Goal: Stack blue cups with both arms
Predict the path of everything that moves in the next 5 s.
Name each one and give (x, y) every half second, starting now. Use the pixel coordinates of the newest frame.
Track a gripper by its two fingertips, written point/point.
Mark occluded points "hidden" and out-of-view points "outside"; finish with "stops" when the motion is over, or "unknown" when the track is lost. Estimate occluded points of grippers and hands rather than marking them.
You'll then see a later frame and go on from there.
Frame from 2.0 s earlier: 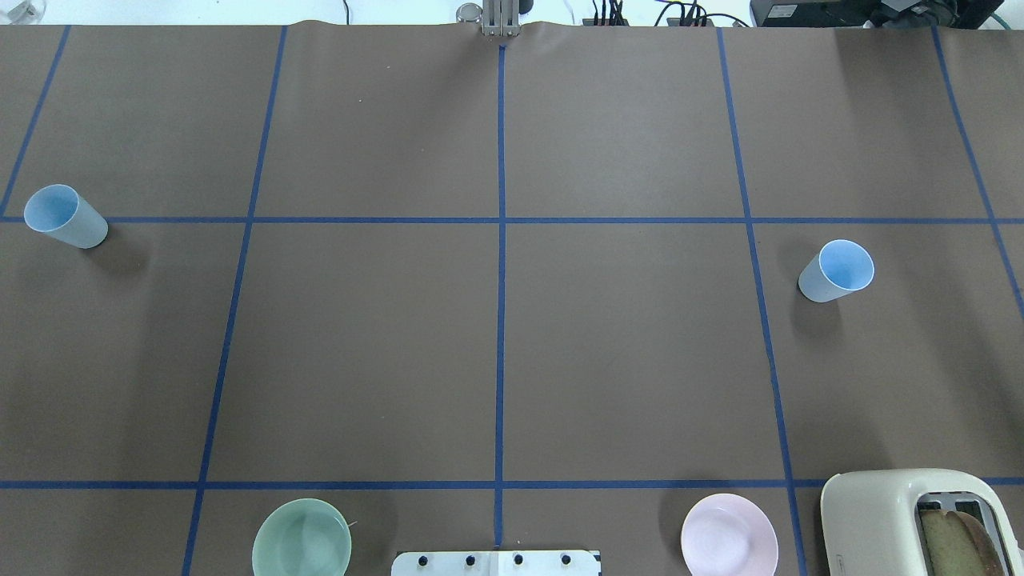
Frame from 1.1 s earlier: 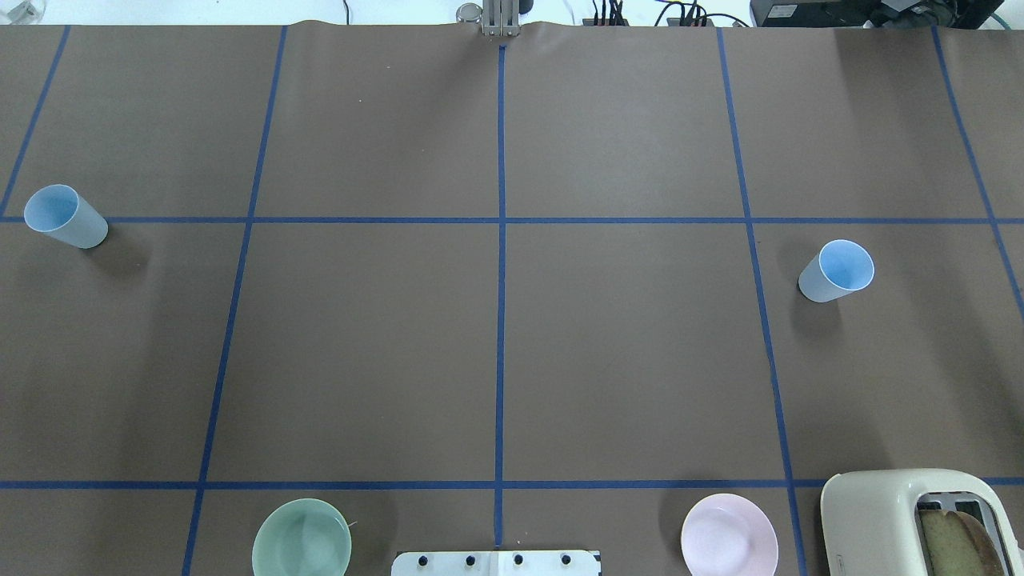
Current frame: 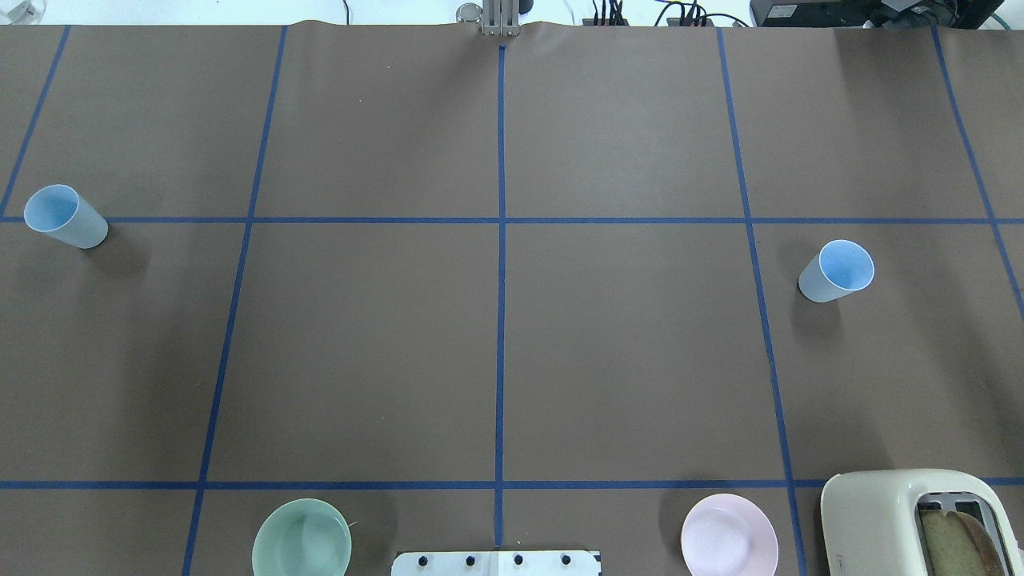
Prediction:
light blue cup: (66, 216) (66, 216) (68, 215) (71, 213) (90, 199) (151, 159) (297, 196) (484, 284) (495, 302) (500, 315) (499, 317)
robot's left gripper: outside outside/(13, 169) (5, 182)/(56, 192) (34, 201)/(61, 207) (63, 197)/(64, 197) (139, 150)/(141, 150) (373, 208)/(375, 208) (469, 288)/(471, 288) (478, 308)/(480, 308) (477, 311)/(484, 312) (438, 280)/(491, 283)

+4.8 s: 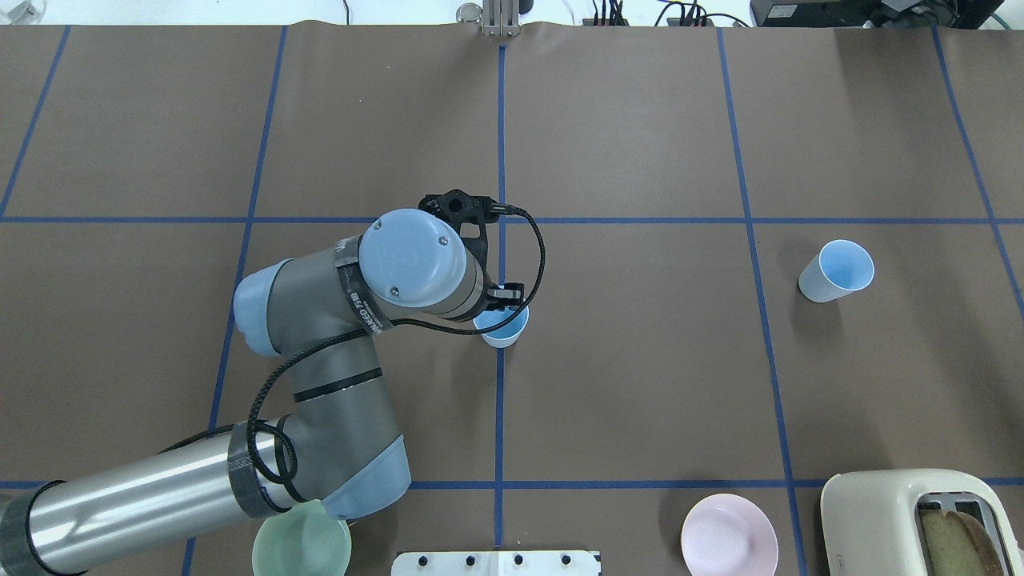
light blue cup: (835, 270) (835, 270) (835, 270) (835, 270) (835, 270) (835, 270) (835, 270) (831, 262) (827, 254) (750, 207) (609, 190)
robot's left gripper: (461, 301)/(499, 303) (337, 222)/(404, 227) (94, 116)/(166, 130) outside outside outside stops
robot's right gripper: outside outside (1021, 137)/outside (981, 129)/outside (897, 176)/(950, 154) (854, 230)/(903, 208) (848, 252)/(893, 231) (843, 263)/(868, 250) (850, 247)/(852, 246) (789, 191)/(790, 190) (640, 183)/(642, 183)

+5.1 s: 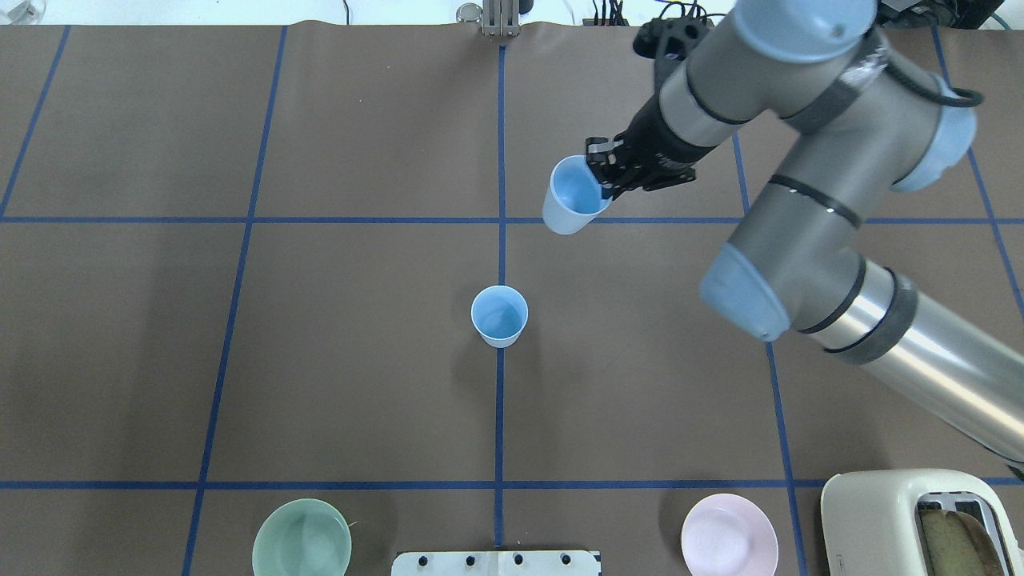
light blue cup: (576, 194) (494, 261) (495, 282) (496, 301) (498, 307) stops
robot's right gripper: (607, 193)/(609, 193) (521, 259)/(523, 260) (526, 283)/(528, 283) (527, 297)/(528, 297) (528, 305)/(530, 305) (517, 305)/(534, 306) (500, 264)/(568, 268) (665, 149)/(734, 144) (884, 148)/(947, 129) outside outside

